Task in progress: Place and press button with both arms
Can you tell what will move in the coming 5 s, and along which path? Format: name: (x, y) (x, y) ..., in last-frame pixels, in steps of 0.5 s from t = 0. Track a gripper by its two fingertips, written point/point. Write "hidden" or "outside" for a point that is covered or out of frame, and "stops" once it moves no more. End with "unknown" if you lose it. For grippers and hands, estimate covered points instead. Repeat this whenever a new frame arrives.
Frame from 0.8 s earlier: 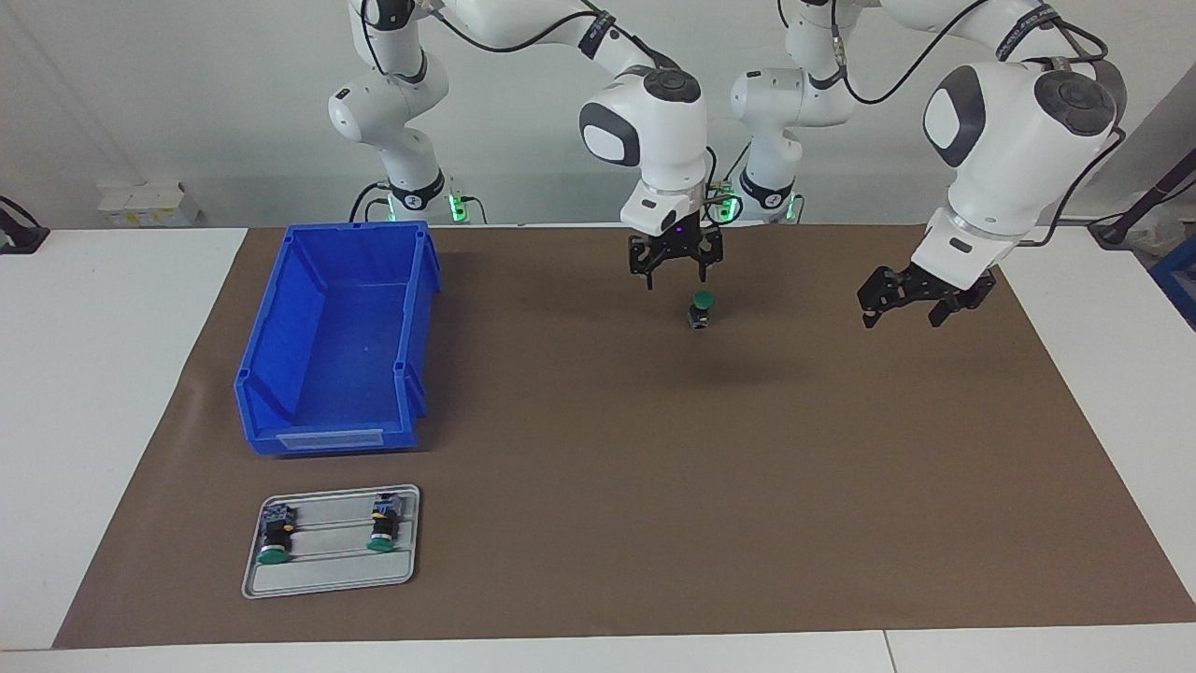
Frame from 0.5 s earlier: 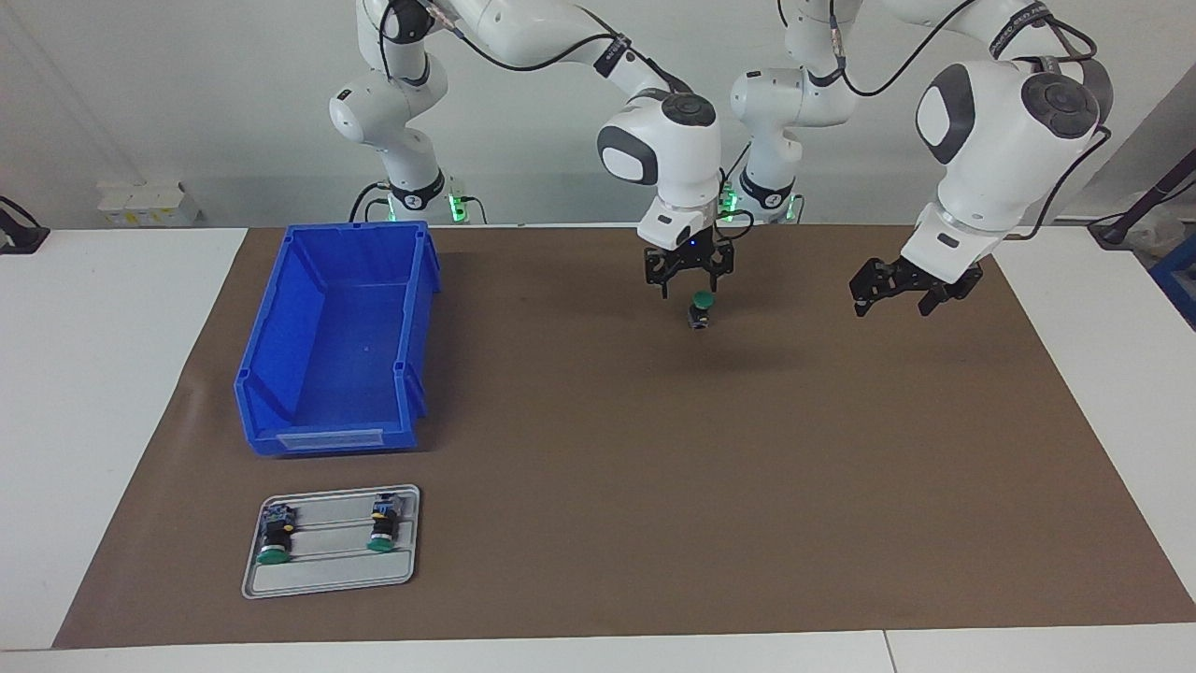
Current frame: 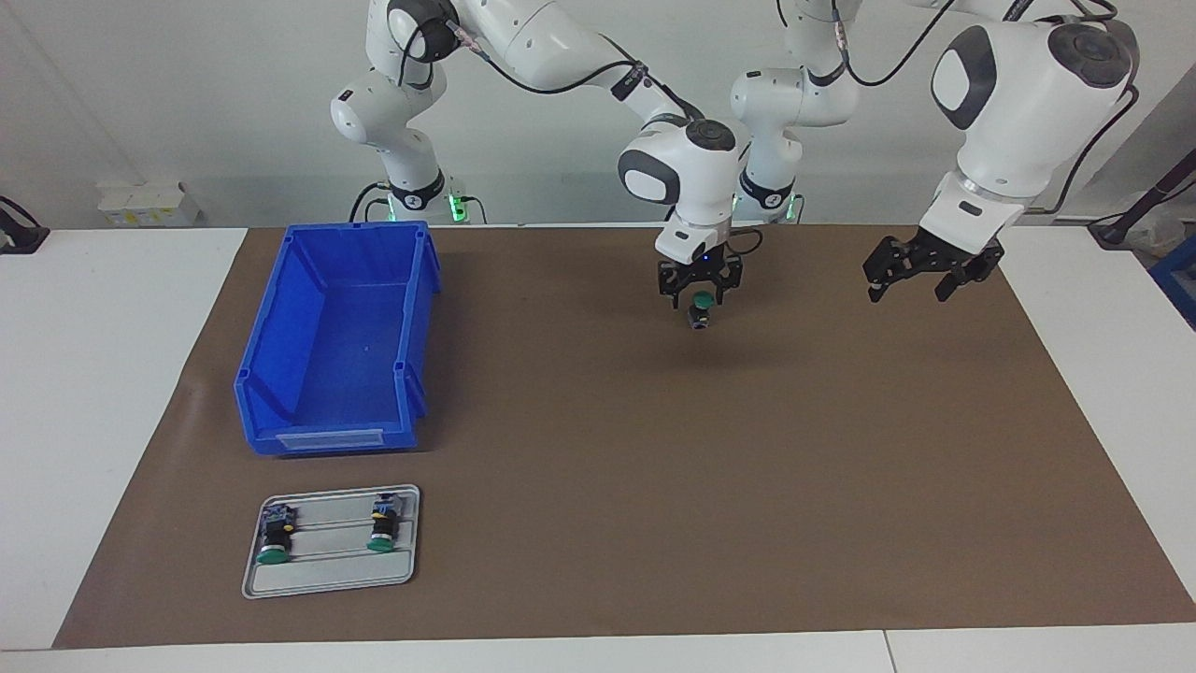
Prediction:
green-capped push button: (701, 310) (701, 310) (691, 308) (681, 306) (632, 314) (527, 330) (446, 345) (398, 367) (349, 388) stops
robot's right gripper: (677, 306)/(717, 302) (682, 308)/(717, 305) (691, 307)/(711, 305) (691, 310)/(713, 308) (624, 306)/(648, 303) (525, 327)/(548, 320) (405, 346)/(428, 331) (318, 366)/(336, 346) (322, 395)/(335, 374) (340, 400)/(350, 379) (342, 405)/(357, 375)

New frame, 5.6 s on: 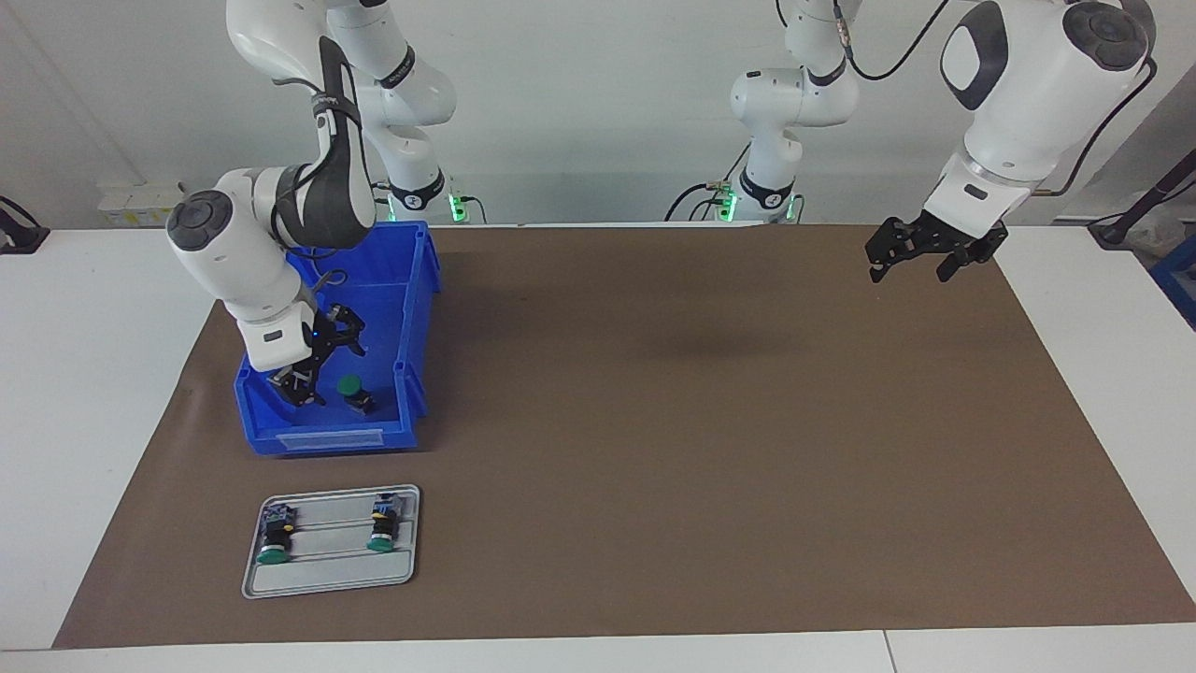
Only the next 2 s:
robot's right gripper: (322, 400)/(358, 356) (318, 377)/(375, 344) (301, 330)/(369, 323) (261, 271)/(334, 271) (266, 239)/(337, 242)

